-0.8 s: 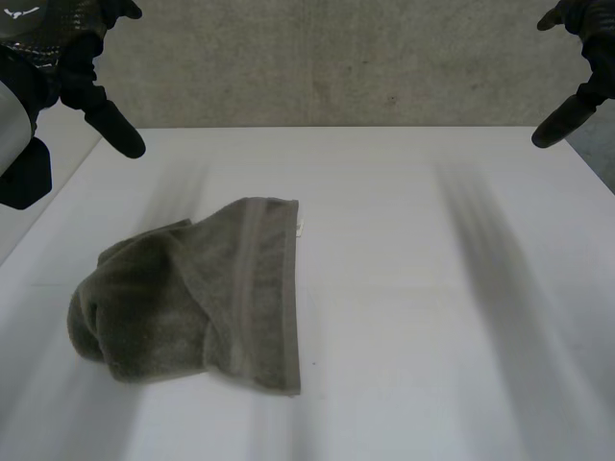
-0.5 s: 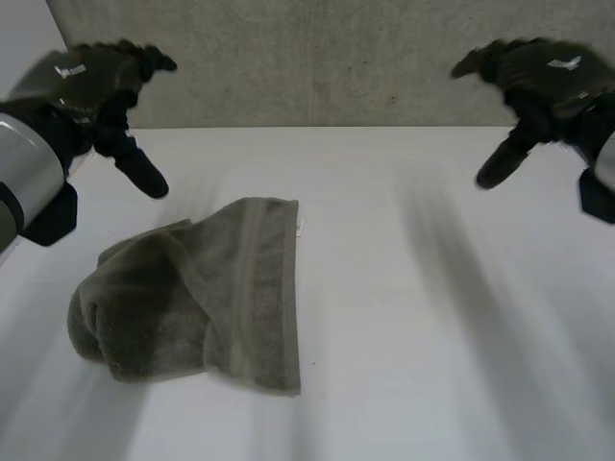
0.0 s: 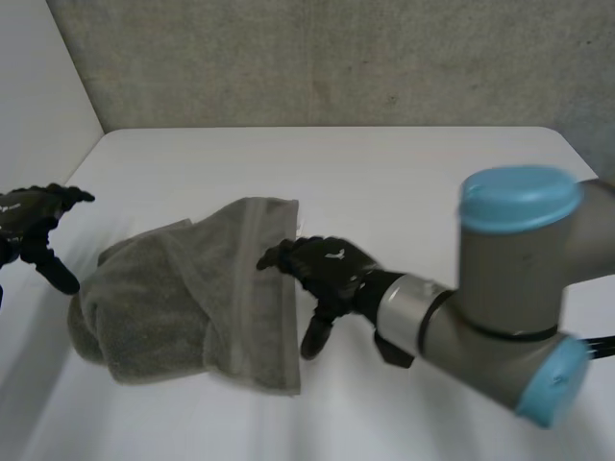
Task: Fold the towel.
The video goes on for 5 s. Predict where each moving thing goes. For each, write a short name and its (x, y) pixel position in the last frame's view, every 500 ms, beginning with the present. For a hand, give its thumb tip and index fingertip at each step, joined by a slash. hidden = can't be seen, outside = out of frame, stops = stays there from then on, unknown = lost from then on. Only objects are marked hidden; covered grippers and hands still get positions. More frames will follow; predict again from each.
gray towel: (197, 298) (197, 298) (209, 252) (347, 266) (383, 269) (387, 265) (391, 270) (389, 275) (393, 274) (391, 268) (309, 5)
left hand: (74, 289)/(93, 199) (85, 311)/(112, 239) (127, 230)/(149, 193) (245, 255)/(270, 222) (277, 247)/(302, 193) (292, 247)/(316, 168) (336, 329)/(360, 240) (347, 323)/(361, 268) (304, 299)/(310, 259) (258, 255)/(263, 226) outside
right hand: (307, 354)/(258, 267) (266, 370)/(239, 306) (305, 256)/(290, 218) (476, 202)/(459, 180) (509, 199)/(495, 178) (508, 205)/(497, 181) (522, 230)/(510, 206) (517, 243)/(505, 220) (516, 246)/(504, 223) (514, 223)/(503, 200) outside

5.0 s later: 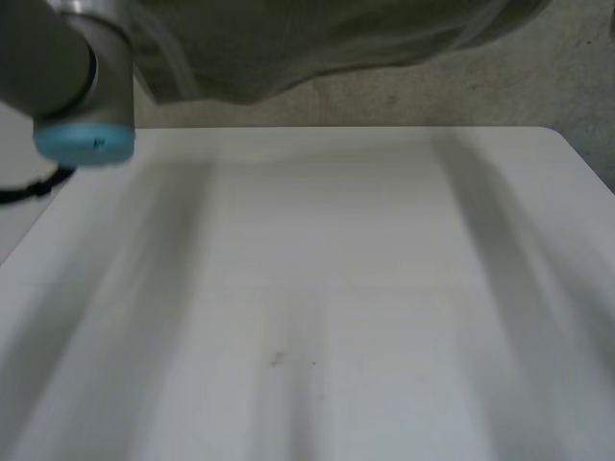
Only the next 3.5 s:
gray towel: (309, 5) (316, 245) (332, 243) (342, 259) (351, 276) (358, 263) (361, 258) (361, 258)
left hand: outside (195, 310)/(209, 289) (168, 309)/(172, 279) (138, 309)/(148, 284) (108, 308)/(123, 290) (161, 255)/(184, 201) (183, 225)/(207, 146) (184, 278)/(203, 183)
right hand: outside (480, 306)/(456, 279) (517, 302)/(496, 274) (549, 307)/(522, 281) (580, 312)/(548, 288) (543, 259)/(508, 210) (539, 240)/(514, 172) (552, 301)/(528, 245)

